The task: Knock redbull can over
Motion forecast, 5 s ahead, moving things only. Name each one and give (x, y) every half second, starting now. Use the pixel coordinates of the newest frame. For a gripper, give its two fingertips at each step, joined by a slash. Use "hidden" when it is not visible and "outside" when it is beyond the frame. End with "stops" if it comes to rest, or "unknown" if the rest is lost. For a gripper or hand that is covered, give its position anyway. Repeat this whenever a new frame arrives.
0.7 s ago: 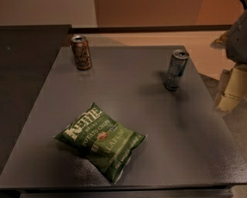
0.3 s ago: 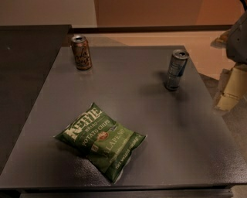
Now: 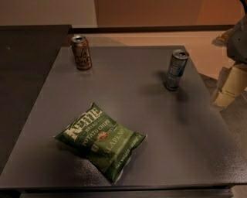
silver and blue Red Bull can: (176, 70) (176, 70) (176, 70) (176, 70) (176, 70) (176, 70) (176, 70) (177, 70) (183, 69) (189, 70) (192, 84)
robot gripper: (215, 107)/(213, 42) (206, 97)/(213, 39) (197, 90)/(208, 38) (189, 85)/(201, 39) (182, 83)/(195, 41) (178, 81)/(189, 45) (173, 76)/(182, 53) (173, 71)/(179, 58) (179, 71)/(183, 59) (184, 73)/(186, 61) (188, 88)/(188, 75)

